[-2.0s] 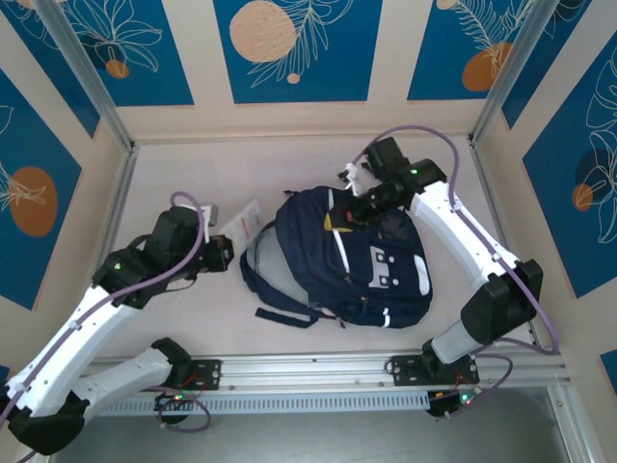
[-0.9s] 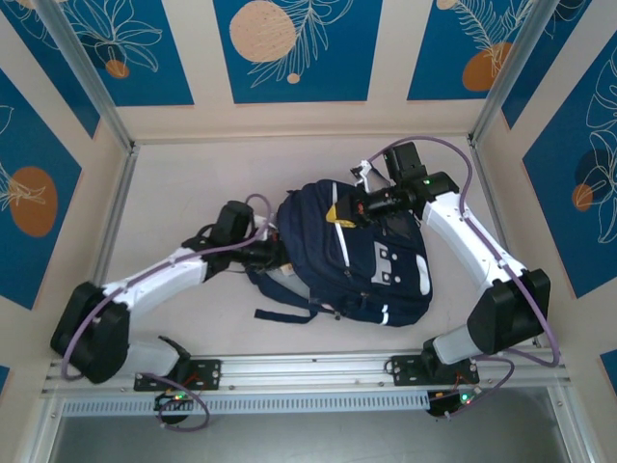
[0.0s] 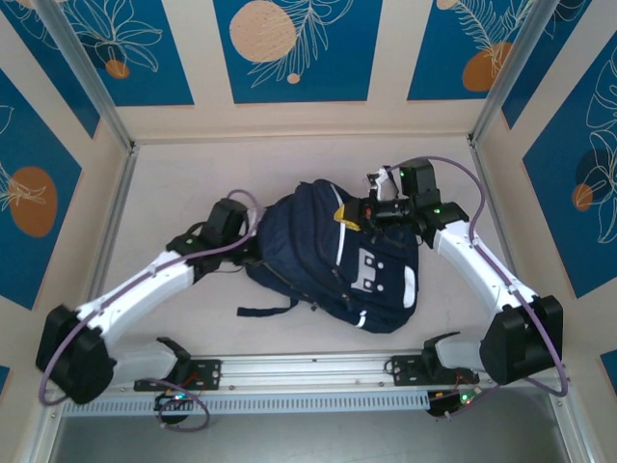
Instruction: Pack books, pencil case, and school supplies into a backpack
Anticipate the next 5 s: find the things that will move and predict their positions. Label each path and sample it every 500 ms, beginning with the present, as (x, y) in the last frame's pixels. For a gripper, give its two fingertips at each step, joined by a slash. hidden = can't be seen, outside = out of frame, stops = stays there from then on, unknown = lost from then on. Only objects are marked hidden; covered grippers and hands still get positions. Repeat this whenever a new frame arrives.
navy backpack with white trim: (336, 257) (333, 263) (344, 259) (344, 259) (344, 259) (343, 259) (358, 250) (361, 249) (361, 249) (362, 249) (357, 255)
robot's left gripper: (265, 247)/(284, 239) (221, 264)/(241, 258) (229, 268)/(246, 265) (254, 284)/(271, 284) (215, 284)/(230, 280) (220, 290)/(235, 286) (253, 285)/(271, 285) (289, 268)/(308, 276) (301, 273)/(314, 280) (300, 271)/(300, 271) (279, 264)/(279, 264)
robot's right gripper: (342, 209)/(342, 209) (318, 215)/(319, 215) (331, 204)/(343, 214) (331, 229)/(348, 234) (298, 243)/(314, 246) (300, 241)/(302, 242) (324, 212)/(324, 213) (333, 208)/(333, 209) (333, 209)/(333, 209) (335, 210)/(336, 210) (327, 226)/(327, 226)

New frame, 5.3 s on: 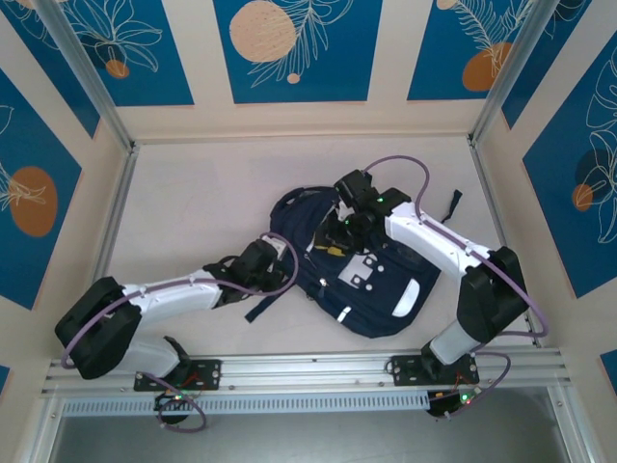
navy backpack with white trim: (354, 259) (349, 262) (335, 247) (330, 238) (331, 233) (338, 233) (342, 233) (348, 234) (350, 236) stops
robot's left gripper: (270, 265)/(270, 265) (268, 272)/(268, 272) (266, 283)/(266, 283) (274, 285)/(274, 285) (303, 290)/(303, 290) (312, 293)/(312, 293) (301, 286)/(301, 286) (287, 286)/(287, 286) (312, 292)/(312, 292) (338, 299)/(338, 299) (315, 292)/(315, 292)
robot's right gripper: (325, 238)/(336, 242) (338, 299)/(339, 299) (373, 283)/(373, 283) (355, 256)/(366, 263) (361, 274)/(370, 296) (365, 274)/(365, 274) (378, 272)/(378, 272) (388, 262)/(388, 263) (374, 261)/(386, 277) (374, 283)/(375, 284) (380, 284)/(380, 285)

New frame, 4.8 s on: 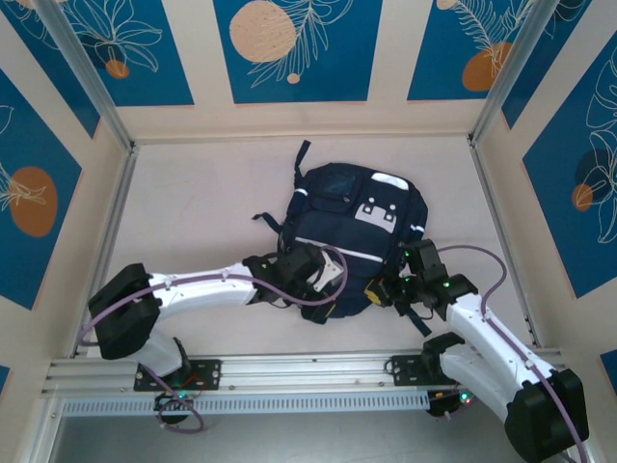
navy backpack with white trim: (353, 238) (351, 239) (326, 222) (328, 225) (327, 226) (331, 228) stops
robot's left gripper: (326, 297)/(326, 297) (307, 293)/(307, 293) (334, 291)/(334, 291) (352, 295)/(352, 295) (348, 296)/(348, 296) (339, 292)/(339, 292) (332, 287)/(332, 287) (333, 291)/(333, 291) (340, 296)/(340, 296) (339, 295)/(339, 295) (318, 284)/(318, 284)
robot's right gripper: (377, 284)/(377, 285) (381, 281)/(381, 282) (384, 242)/(394, 252) (383, 263)/(391, 281) (372, 277)/(372, 277) (384, 274)/(385, 275) (402, 258)/(403, 259) (385, 257)/(394, 274) (368, 269)/(376, 289) (373, 280)/(373, 281) (377, 280)/(377, 280)

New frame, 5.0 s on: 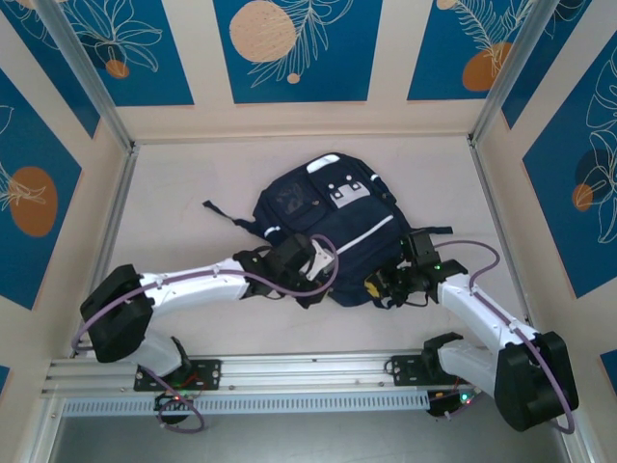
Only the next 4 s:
navy backpack with white trim: (332, 229) (334, 228) (327, 231) (314, 234) (283, 238) stops
robot's left gripper: (319, 284)/(319, 284) (300, 275)/(300, 275) (275, 260)/(275, 260) (221, 243)/(258, 245) (178, 234)/(219, 230) (169, 247)/(207, 249) (164, 235)/(198, 231) (172, 226)/(206, 224) (173, 226)/(206, 224)
robot's right gripper: (377, 280)/(377, 280) (385, 277)/(385, 278) (381, 277)/(381, 278) (330, 291)/(330, 291) (282, 281)/(313, 281) (369, 201)/(404, 207) (406, 231)/(440, 234) (407, 218)/(438, 224) (402, 210)/(433, 213)

